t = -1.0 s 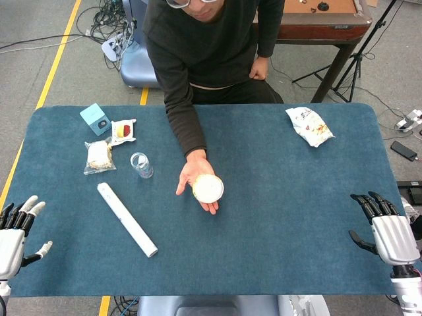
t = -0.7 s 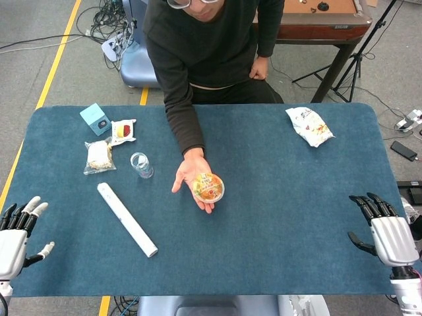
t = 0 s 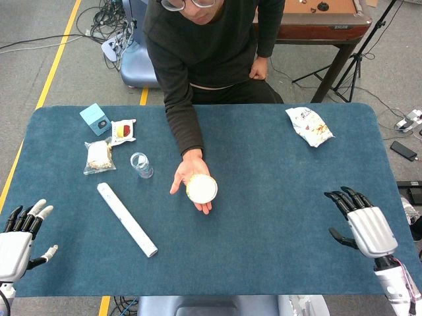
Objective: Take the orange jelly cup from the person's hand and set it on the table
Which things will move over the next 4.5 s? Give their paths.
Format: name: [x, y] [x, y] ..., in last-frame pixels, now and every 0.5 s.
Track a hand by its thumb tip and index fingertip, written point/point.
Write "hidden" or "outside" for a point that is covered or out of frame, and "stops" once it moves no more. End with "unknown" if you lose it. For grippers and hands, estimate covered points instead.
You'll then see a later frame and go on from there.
orange jelly cup: [202, 189] [202, 189] [203, 189] [203, 189] [201, 189] [230, 179] [253, 180] [254, 189] [256, 195] [255, 195]
left robot hand: [57, 247]/[52, 207] [56, 249]/[51, 209] [55, 249]/[49, 209] [50, 250]/[44, 210] [47, 251]/[40, 211] [44, 251]/[36, 211] stops
right robot hand: [330, 229]/[324, 194] [276, 216]/[258, 184] [229, 211]/[200, 174] [209, 211]/[180, 178] [200, 206]/[182, 182] [229, 195]/[214, 170] [250, 195]/[237, 172] [251, 202]/[236, 179] [261, 205]/[243, 174] [288, 199]/[275, 162]

